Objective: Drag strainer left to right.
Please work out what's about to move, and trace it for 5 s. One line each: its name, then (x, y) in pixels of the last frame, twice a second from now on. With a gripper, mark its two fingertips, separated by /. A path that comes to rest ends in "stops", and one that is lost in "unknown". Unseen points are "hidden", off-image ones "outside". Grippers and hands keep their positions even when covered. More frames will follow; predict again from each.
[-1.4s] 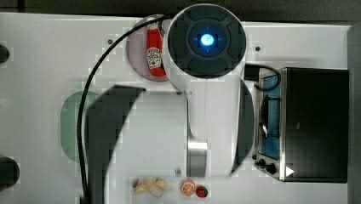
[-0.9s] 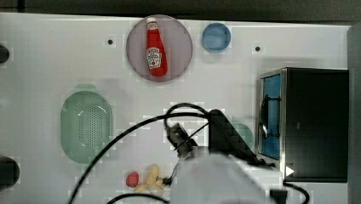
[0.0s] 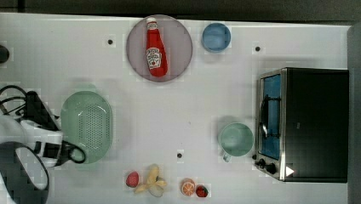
green oval strainer: (86, 126) (86, 126) (86, 126) (86, 126) (86, 126) (92, 126) (111, 124) (131, 121) (151, 120) (171, 121) (185, 123)
gripper: (66, 148)/(49, 119) (59, 149)/(55, 121) (82, 139)/(82, 115) (98, 139)/(99, 116) (101, 135)/(101, 113) (110, 137)/(111, 114) (127, 136)/(128, 113) (145, 131)/(145, 108) (171, 129)/(173, 106) (185, 131)/(185, 108) (201, 132)/(202, 110)

